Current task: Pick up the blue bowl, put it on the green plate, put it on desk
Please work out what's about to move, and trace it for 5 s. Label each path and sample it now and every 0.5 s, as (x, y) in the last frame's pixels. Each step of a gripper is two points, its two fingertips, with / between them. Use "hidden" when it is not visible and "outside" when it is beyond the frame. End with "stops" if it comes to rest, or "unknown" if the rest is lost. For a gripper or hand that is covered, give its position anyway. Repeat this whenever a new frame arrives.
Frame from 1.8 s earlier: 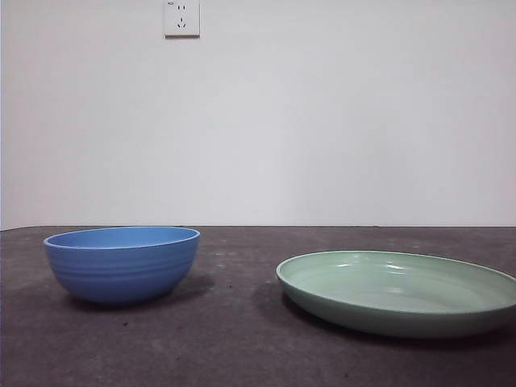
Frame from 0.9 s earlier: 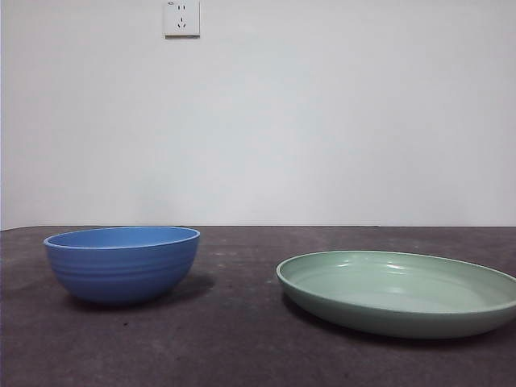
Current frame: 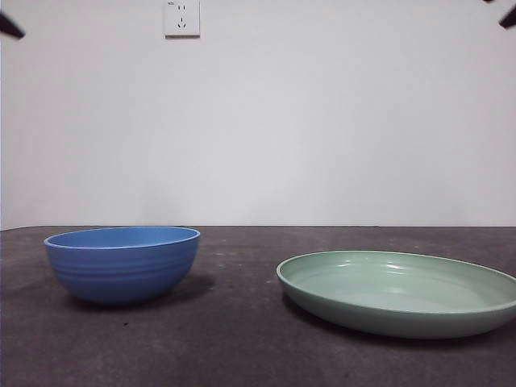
blue bowl: (122, 264) (122, 264) (122, 264) (122, 264) (122, 264) (130, 250) (216, 213) (360, 186) (390, 245) (398, 260) (397, 266)
left gripper: (23, 35)/(55, 0) (12, 54)/(68, 1) (3, 109)/(63, 73) (11, 211)/(87, 181) (33, 273)/(87, 252) (58, 253)/(81, 244) (150, 211)/(158, 208) (290, 192)/(297, 189) (318, 242)/(326, 239) (315, 252)/(344, 245) (274, 192)/(345, 173)

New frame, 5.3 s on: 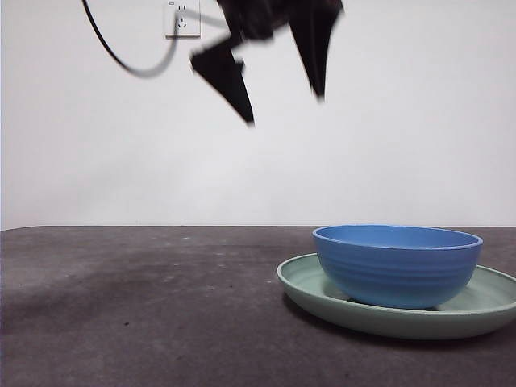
blue bowl: (397, 266) (397, 266) (397, 266) (397, 266) (397, 266) (397, 266) (393, 265) (338, 222) (229, 234) (207, 268) (208, 269)
green plate: (400, 294) (400, 294) (400, 294) (400, 294) (400, 294) (400, 294) (397, 294) (343, 252) (227, 264) (205, 299) (205, 300)
left gripper: (251, 124)/(321, 99) outside outside (23, 4)/(31, 0) outside outside outside outside outside outside outside
right gripper: outside outside outside outside (497, 251)/(512, 266) (469, 278)/(504, 286) (473, 288)/(483, 290) (416, 238)/(425, 238) (316, 254)/(325, 253) (312, 252)/(340, 260) (338, 175)/(410, 201)

